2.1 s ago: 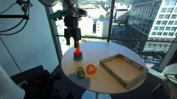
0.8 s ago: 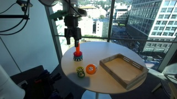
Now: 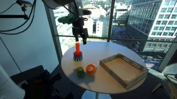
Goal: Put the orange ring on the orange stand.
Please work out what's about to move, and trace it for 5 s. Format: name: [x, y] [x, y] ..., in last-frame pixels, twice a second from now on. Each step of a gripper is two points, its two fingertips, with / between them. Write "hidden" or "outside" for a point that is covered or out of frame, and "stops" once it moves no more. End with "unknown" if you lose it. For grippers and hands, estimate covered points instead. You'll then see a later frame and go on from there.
gripper: [84, 45]/[78, 42] [88, 52]/[82, 48] [91, 56]/[85, 52] [91, 57]/[85, 52] [90, 62]/[84, 57] [91, 64]/[85, 59] [91, 67]/[86, 62] [90, 67]/[85, 62] [90, 68]/[86, 64] [89, 67]/[88, 66] [89, 66]/[87, 65]

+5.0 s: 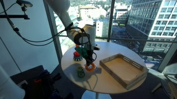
orange ring: [90, 67] [90, 62] [89, 56] [87, 50] [85, 45] [83, 43] [82, 43] [82, 43] [81, 42] [79, 41] [79, 42]
gripper: [89, 66]/[87, 65] [88, 61]/[87, 60] [87, 55]/[85, 55] [85, 50]/[84, 49] [83, 45]/[81, 45] [81, 43]/[79, 42] [81, 43]/[79, 42] [80, 43]/[79, 43] [78, 42]/[77, 42] [77, 41]/[75, 41] [77, 42]/[75, 42]

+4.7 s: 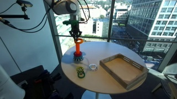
gripper: [77, 41]/[75, 41] [77, 42]/[75, 42] [77, 41]/[75, 41] [76, 42]/[75, 41] [75, 41]/[74, 41] [75, 42]/[74, 41] [75, 42]/[73, 42] [75, 43]/[73, 43] [76, 43]/[72, 43] [78, 42]/[70, 42] [78, 41]/[71, 40]

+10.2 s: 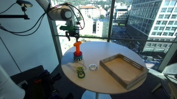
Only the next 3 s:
orange ring: [77, 44] [77, 44] [78, 51] stops
gripper: [77, 42]/[70, 41] [77, 41]/[70, 40] [78, 40]/[71, 39] [78, 41]/[71, 40] [75, 39]/[68, 38] [71, 38]/[65, 37] [68, 39]/[63, 37]

